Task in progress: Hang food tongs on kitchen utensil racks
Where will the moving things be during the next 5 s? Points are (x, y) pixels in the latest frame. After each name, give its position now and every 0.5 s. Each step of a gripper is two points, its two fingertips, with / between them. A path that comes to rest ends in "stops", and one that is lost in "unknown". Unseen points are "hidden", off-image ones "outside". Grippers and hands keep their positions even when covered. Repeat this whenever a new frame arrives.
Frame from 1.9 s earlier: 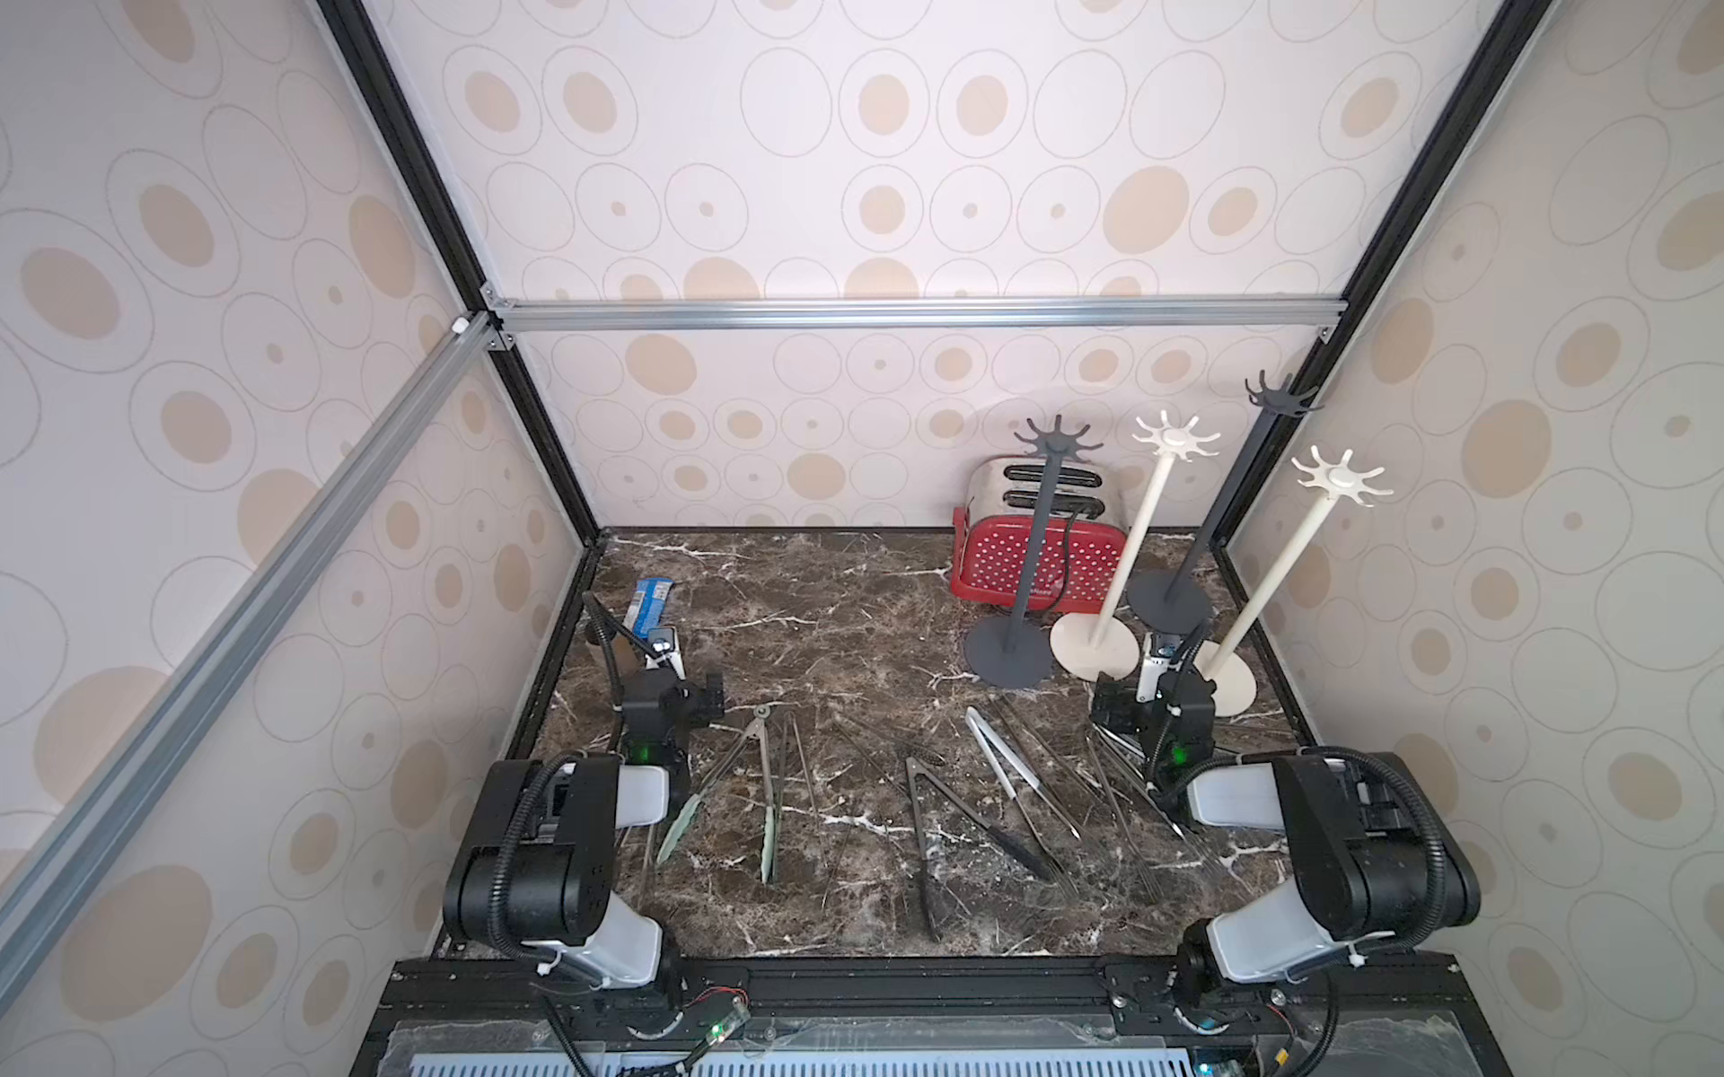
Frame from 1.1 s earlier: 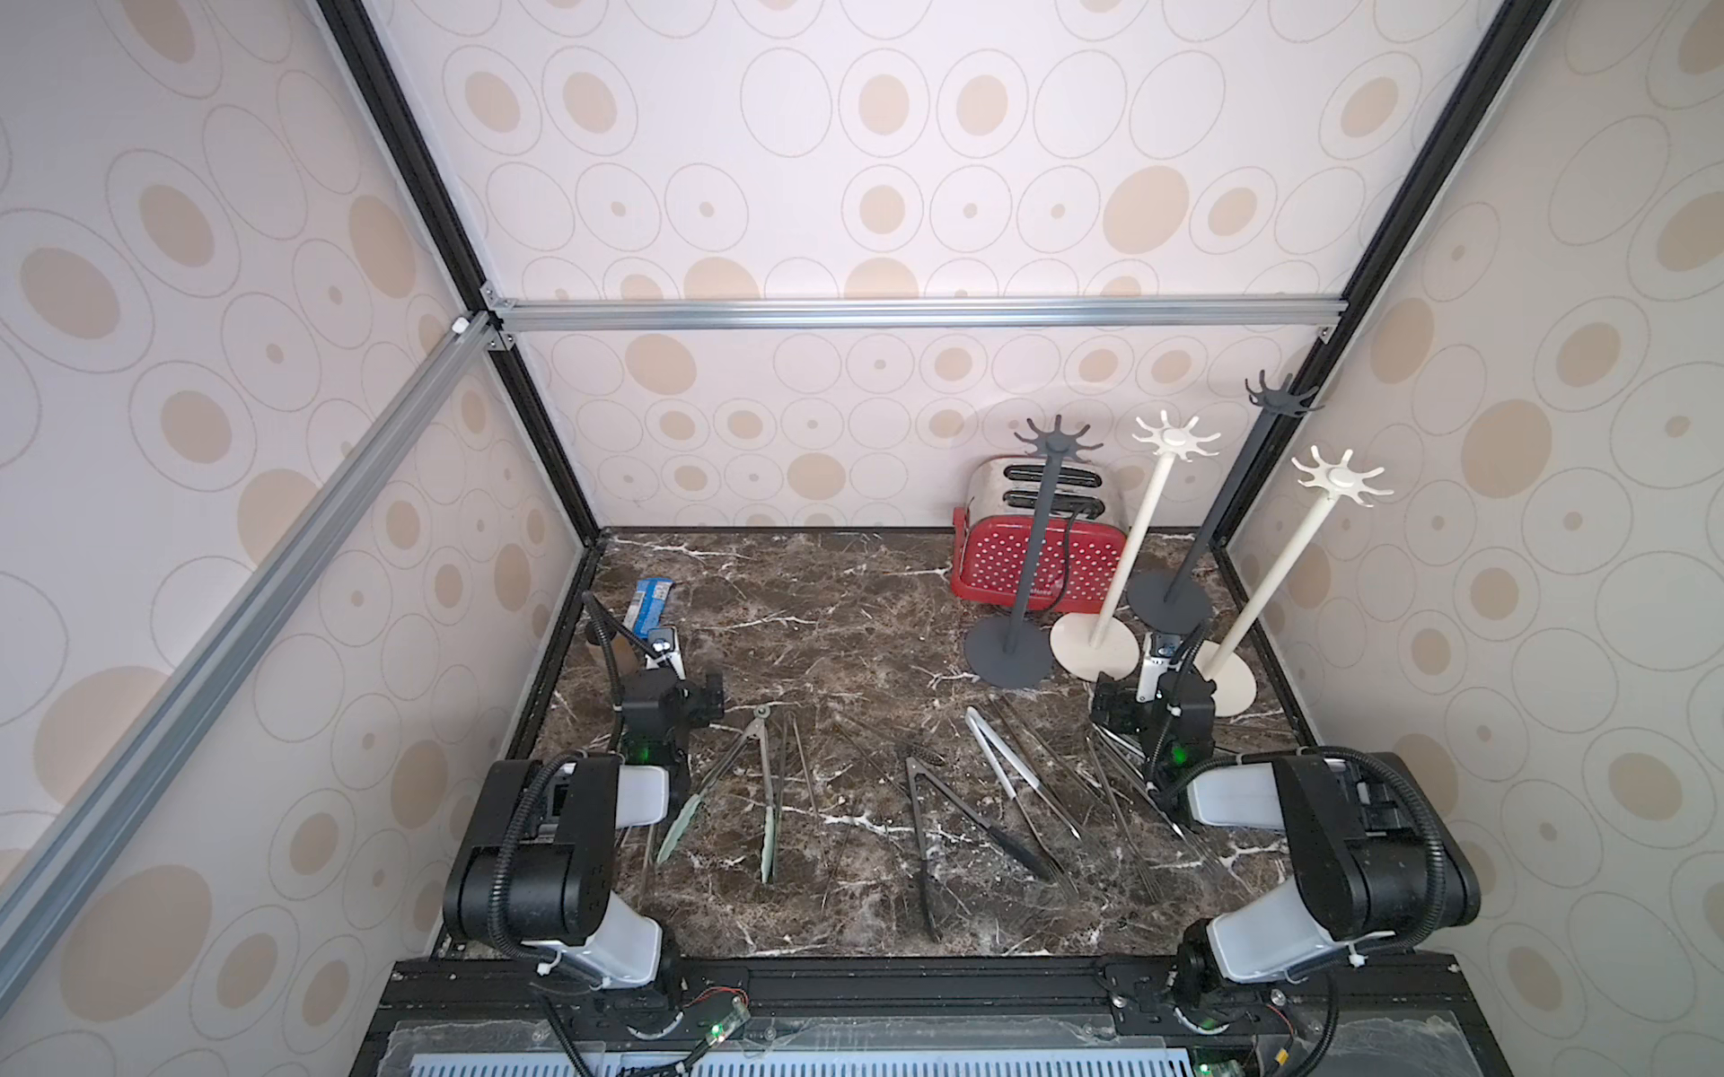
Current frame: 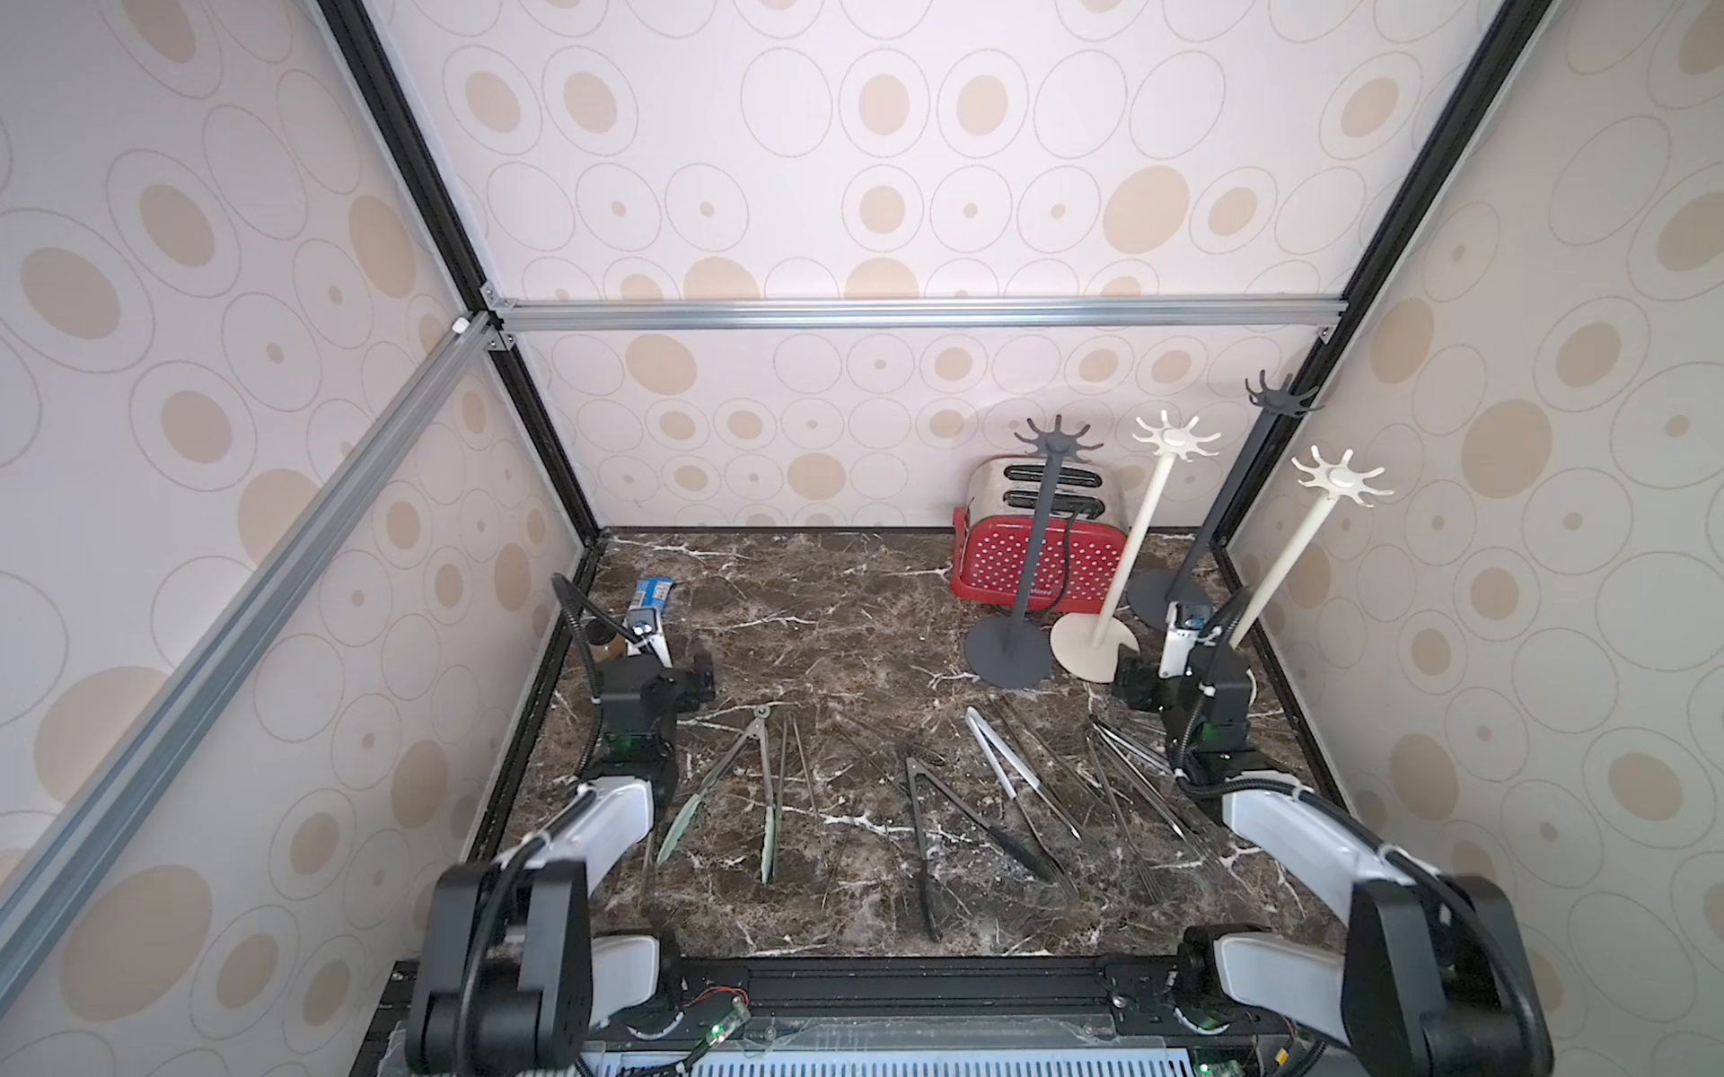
dark gray utensil rack: (1029, 557) (1029, 557) (1029, 557) (1029, 557) (1027, 553) (991, 545) (871, 527) (791, 542) (771, 555) stops
robot's left gripper: (628, 652)/(697, 642) (646, 618)/(716, 610) (678, 633)/(742, 627) (693, 626)/(757, 625) (690, 631)/(754, 628) (683, 628)/(749, 627) (678, 628)/(746, 627) (678, 630)/(745, 628) (681, 633)/(747, 631) (696, 630)/(760, 631) (717, 581)/(779, 592)
robot's right gripper: (1123, 646)/(1183, 651) (1041, 613)/(1099, 600) (1015, 569)/(1070, 562) (1018, 534)/(1053, 530) (1024, 532)/(1034, 530) (988, 517)/(997, 515) (859, 497)/(868, 493) (767, 520)/(775, 514) (752, 533)/(759, 527) (745, 553)/(769, 534) (806, 582)/(844, 551)

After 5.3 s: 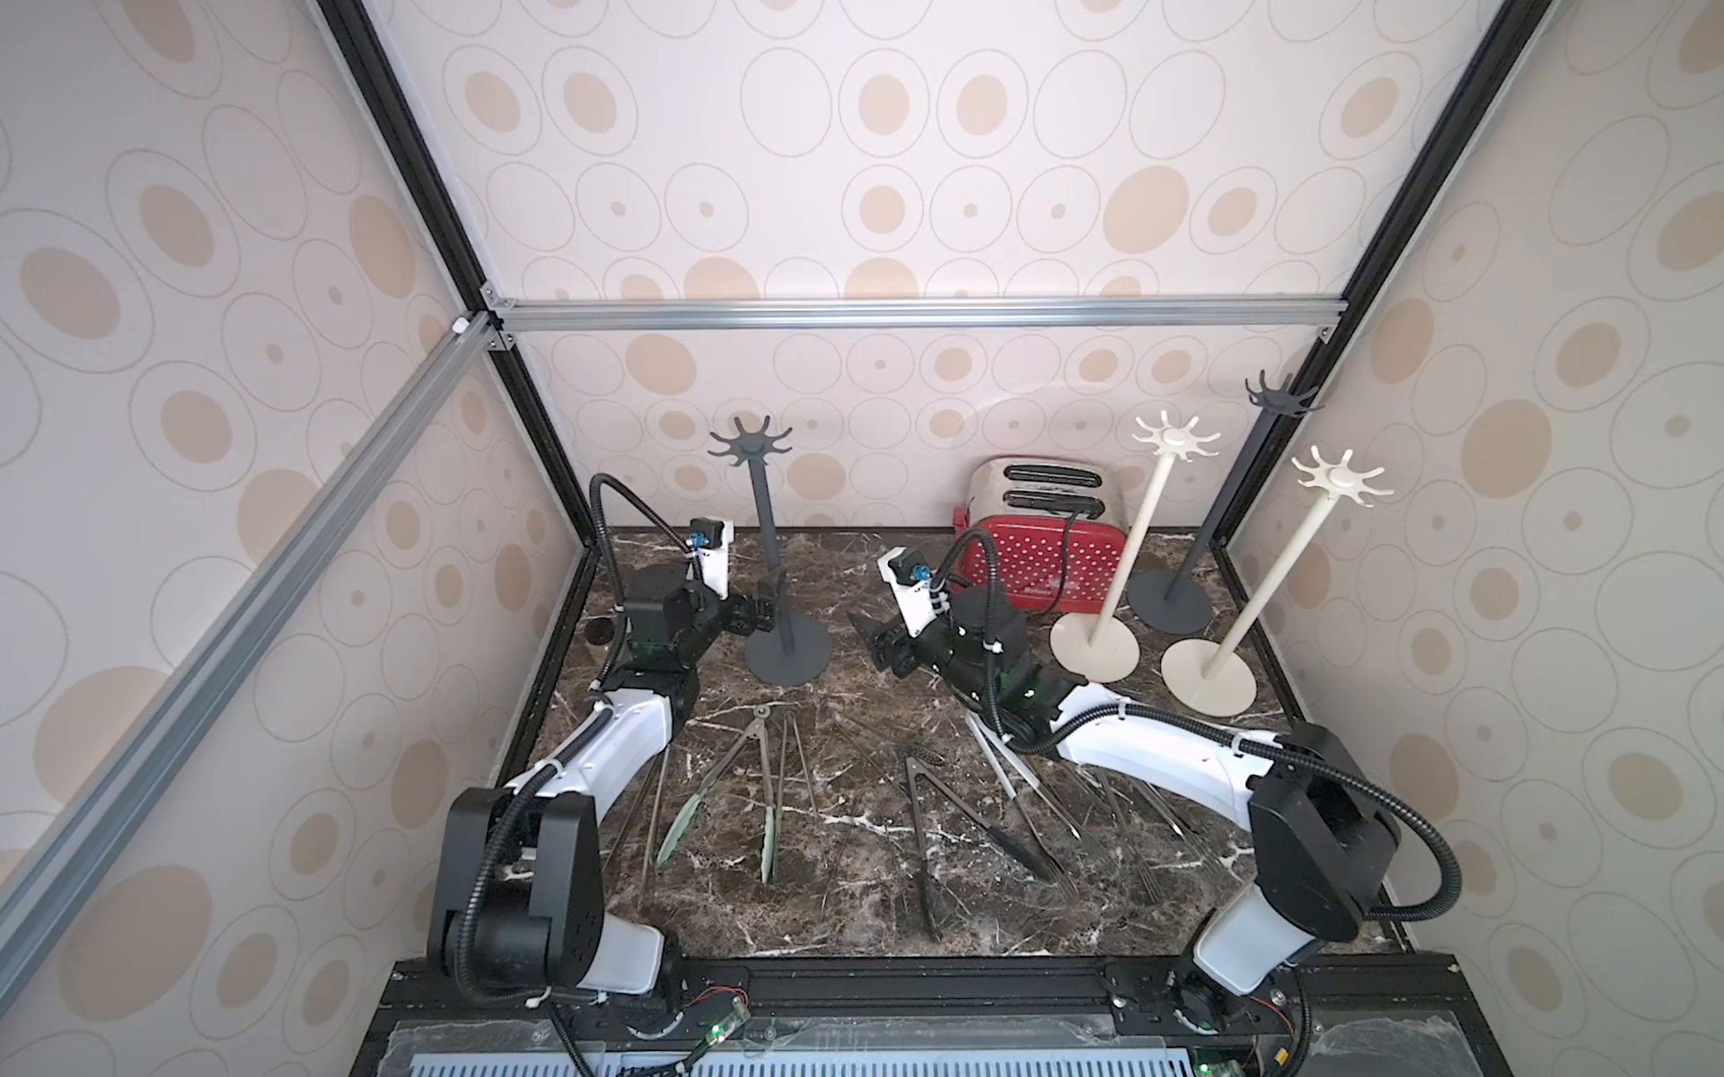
dark gray utensil rack: (773, 557) (773, 557) (771, 557) (759, 564) (741, 579) (730, 590) stops
robot's left gripper: (727, 556)/(787, 569) (745, 527)/(784, 536) (754, 521)/(788, 528) (770, 527)/(779, 529) (742, 555)/(753, 556) (728, 565)/(744, 566) (711, 595)/(747, 599) (671, 635)/(712, 634) (642, 722)/(677, 716) (649, 784)/(667, 779) (663, 791)/(680, 786)
robot's right gripper: (851, 614)/(893, 583) (894, 655)/(936, 627) (911, 659)/(955, 632) (921, 658)/(965, 632) (924, 663)/(968, 637) (928, 666)/(972, 640) (932, 664)/(977, 638) (951, 689)/(998, 660) (986, 716)/(1031, 688) (995, 730)/(1039, 704) (997, 733)/(1042, 707)

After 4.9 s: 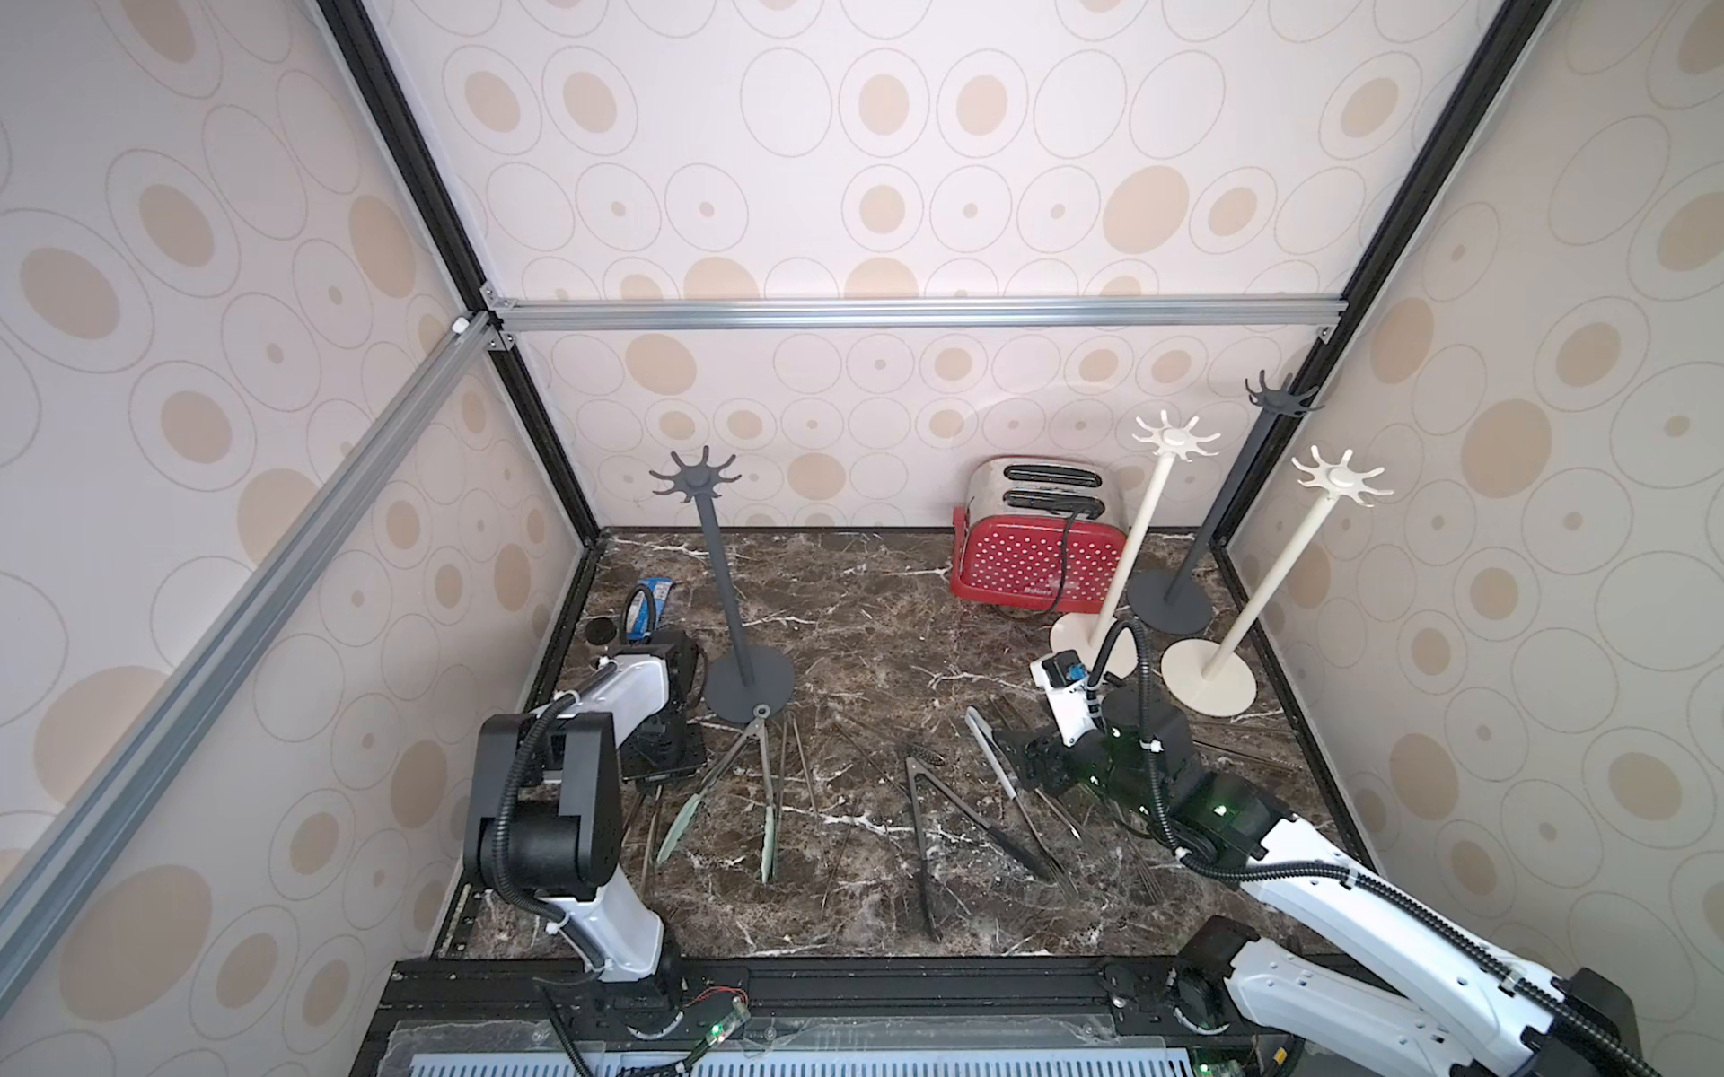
steel tongs: (646, 821) (646, 821) (646, 821) (646, 819) (644, 806) (632, 757) (629, 701) (642, 638) (654, 582) (651, 553) (642, 549)
robot's left gripper: (660, 791)/(679, 786) (672, 750)/(683, 748) (673, 733)/(693, 730) (665, 759)/(686, 756) (671, 769)/(677, 768) (667, 748)/(668, 748) (649, 678)/(650, 678) (665, 658)/(667, 659) (675, 596)/(677, 596) (664, 559)/(665, 560) (656, 561)/(657, 562)

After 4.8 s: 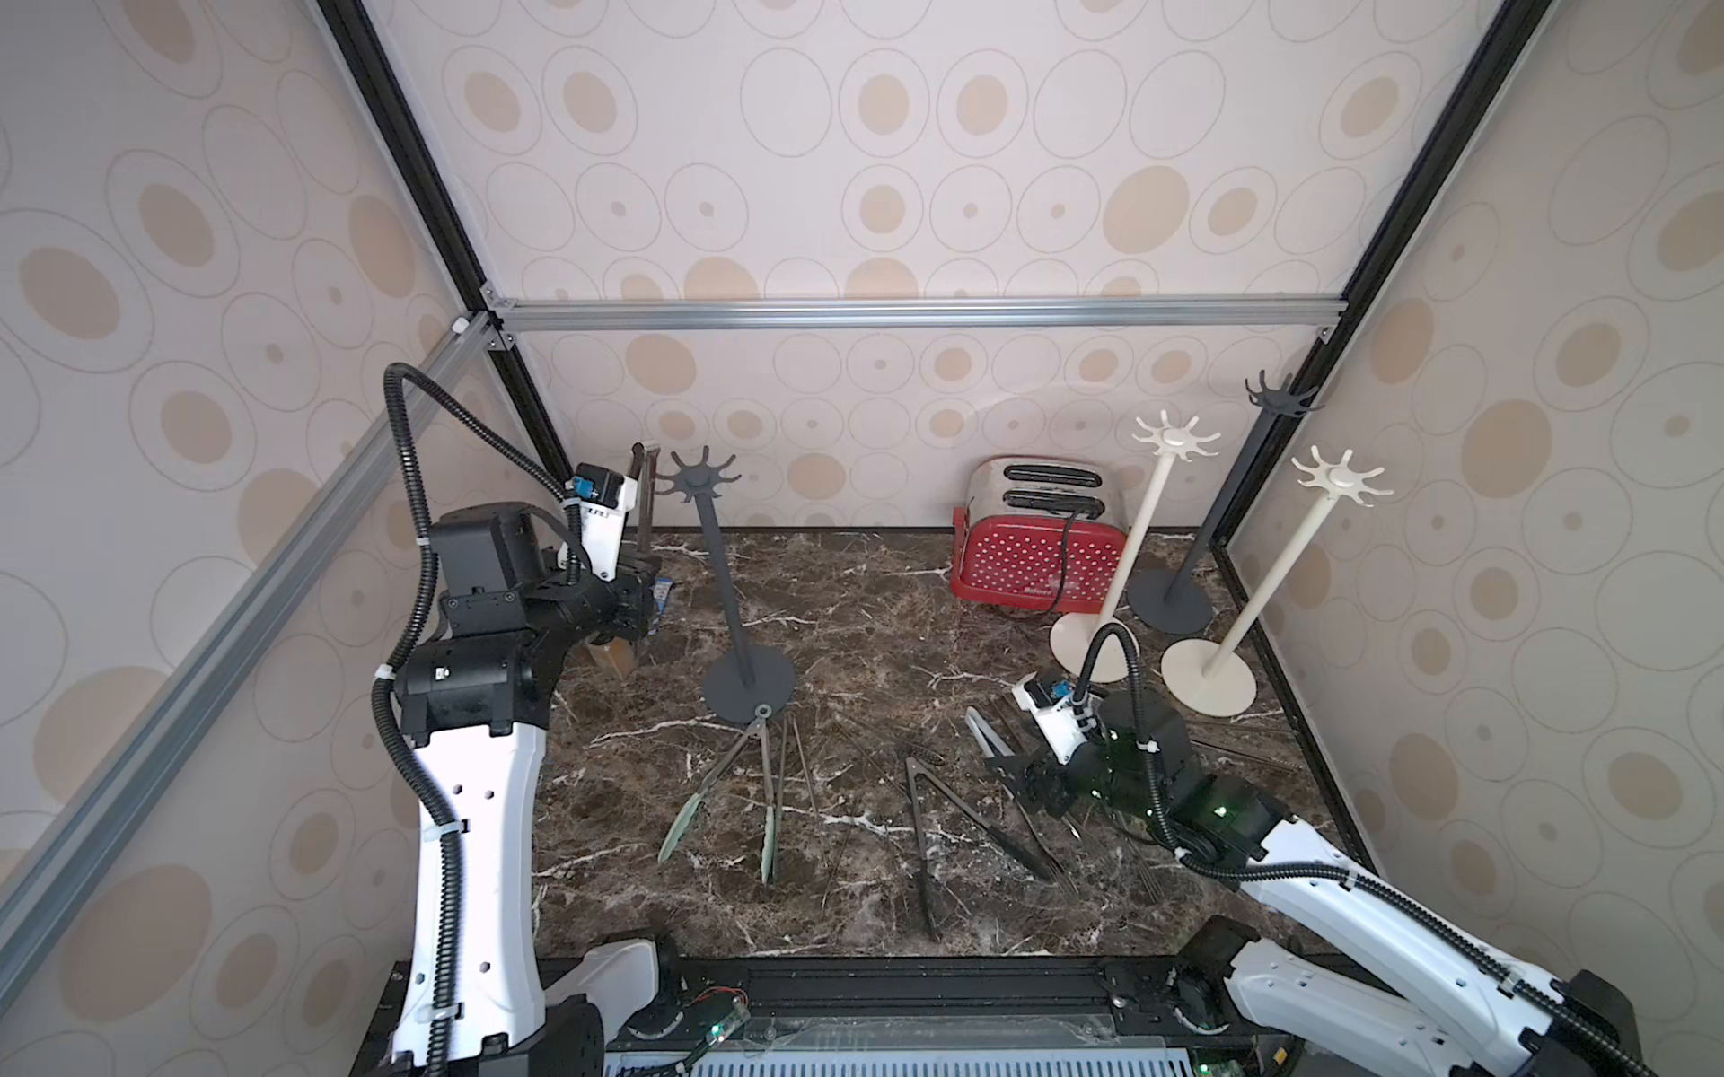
steel tongs: (641, 549) (644, 549) (649, 549) (655, 554) (661, 568) (664, 579) stops
robot's left gripper: (657, 559)/(659, 559) (662, 558)/(663, 558) (667, 554)/(668, 554) (678, 565)/(680, 565) (687, 583)/(687, 583) (687, 592)/(688, 592) (685, 595)/(692, 597) (685, 602)/(693, 603) (684, 590)/(692, 591) (651, 600)/(684, 605) (617, 650)/(663, 646)
robot's right gripper: (988, 759)/(1023, 726) (986, 762)/(1020, 730) (984, 767)/(1017, 734) (983, 769)/(1015, 737) (982, 771)/(1015, 739) (982, 772)/(1014, 739) (982, 772)/(1014, 739) (982, 772)/(1014, 739) (982, 772)/(1013, 740) (992, 761)/(1028, 732) (1091, 723)/(1135, 718)

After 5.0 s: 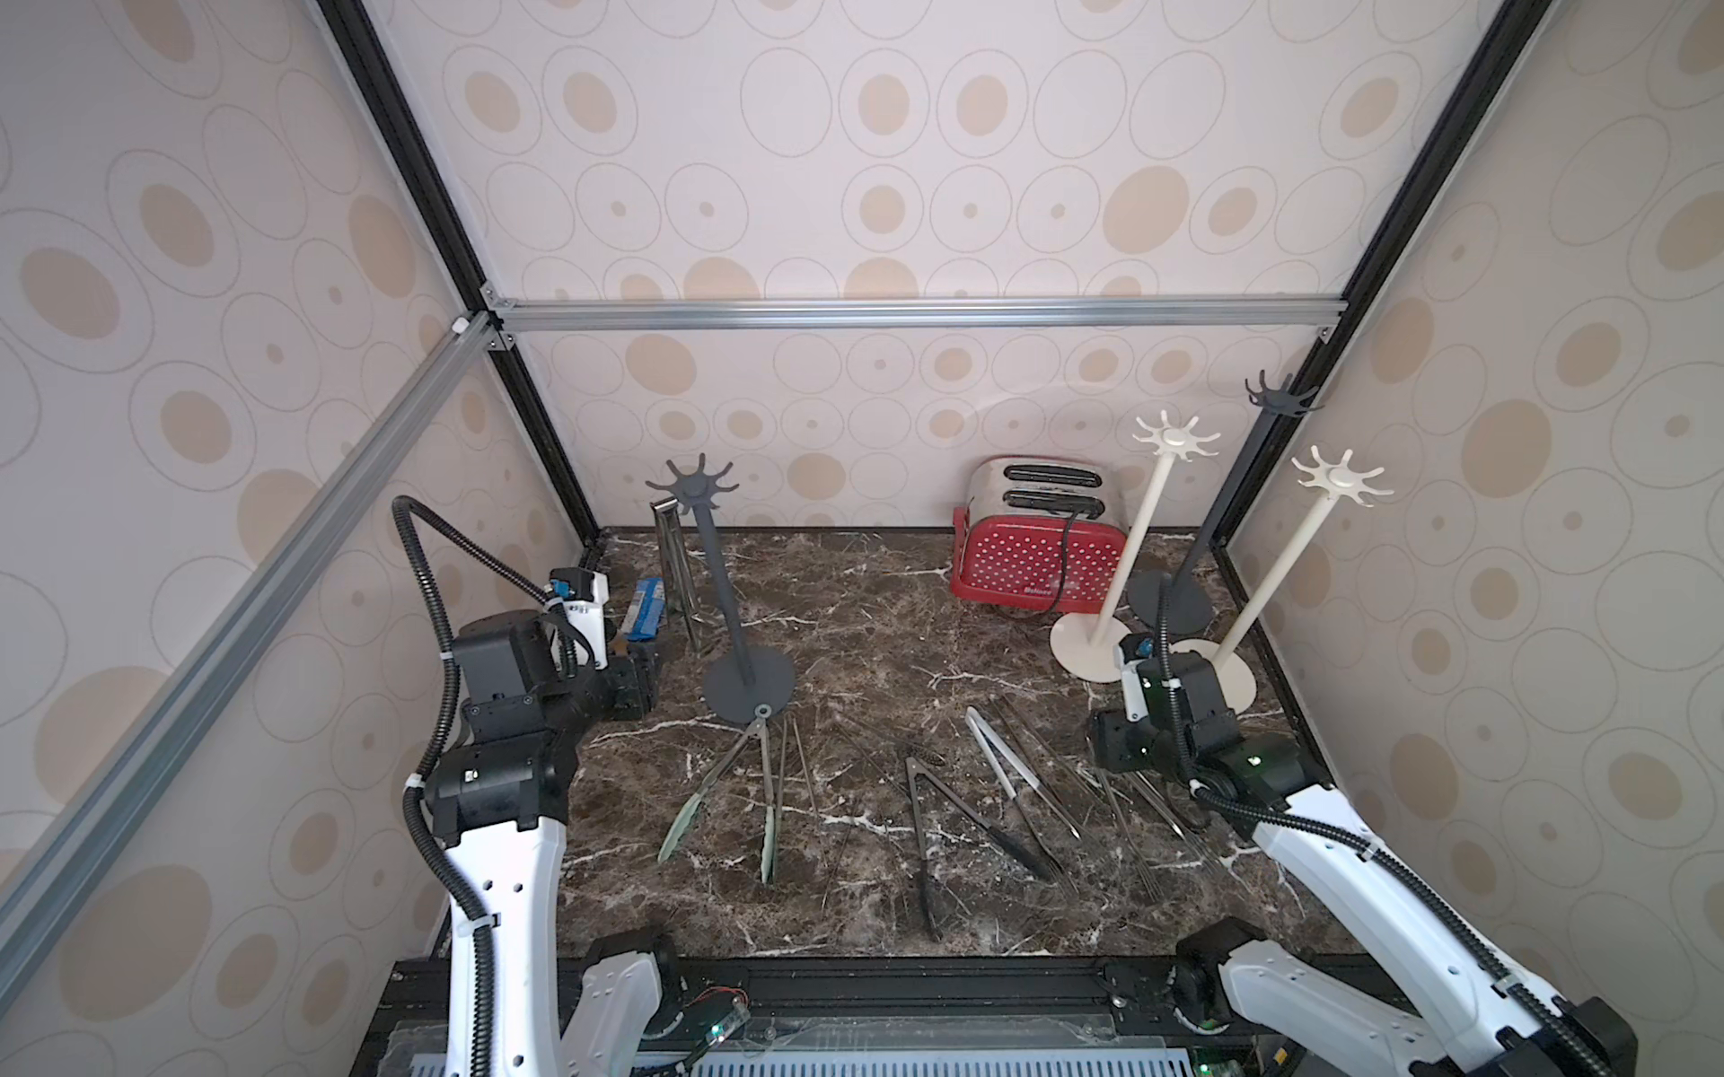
slim steel tongs: (916, 800) (916, 800) (916, 800) (916, 800) (916, 800) (915, 799) (907, 784) (888, 732) (845, 649) (786, 576) (752, 560)
robot's left gripper: (617, 650)/(663, 646) (609, 652)/(656, 644) (609, 653)/(655, 644) (609, 655)/(655, 645) (609, 659)/(656, 648) (606, 664)/(655, 653) (604, 665)/(653, 654) (599, 671)/(647, 659) (606, 699)/(653, 684) (617, 711)/(662, 697) (617, 708)/(662, 694)
robot's right gripper: (1090, 723)/(1135, 718) (1054, 730)/(1083, 722) (914, 716)/(937, 701) (875, 726)/(894, 712) (873, 737)/(890, 725) (876, 738)/(885, 731) (880, 737)/(880, 737) (873, 711)/(873, 711) (837, 615)/(837, 615) (791, 540)/(791, 540) (745, 550)/(745, 550)

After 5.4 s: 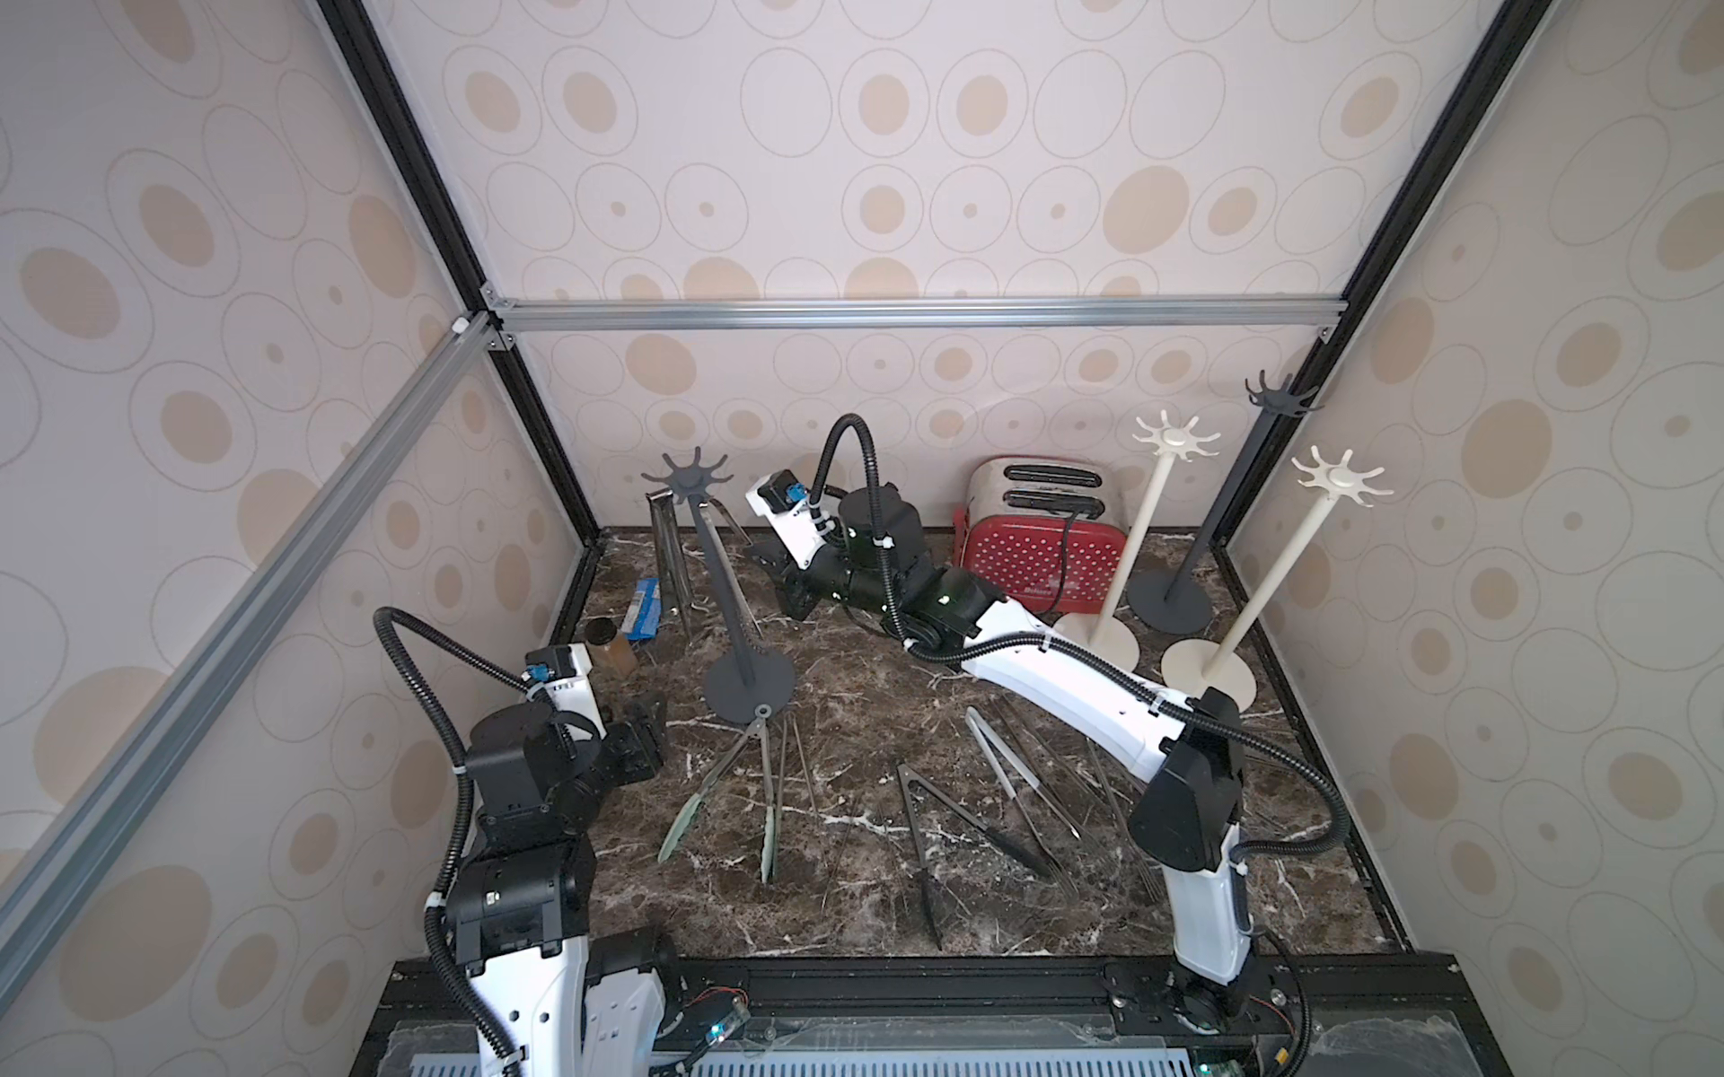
robot's left gripper: (618, 708)/(663, 693) (619, 705)/(664, 691) (620, 706)/(665, 692) (621, 707)/(665, 693) (622, 707)/(666, 693) (623, 707)/(667, 693) (624, 707)/(668, 694) (625, 708)/(669, 694) (628, 709)/(671, 695) (640, 726)/(673, 711) (672, 759)/(702, 739)
robot's right gripper: (746, 550)/(746, 550) (747, 574)/(747, 574) (757, 544)/(757, 544) (736, 519)/(736, 519) (733, 524)/(733, 524) (737, 540)/(737, 540) (738, 540)/(739, 539) (741, 551)/(747, 546) (765, 585)/(774, 576) (887, 605)/(902, 597) (956, 624)/(974, 617)

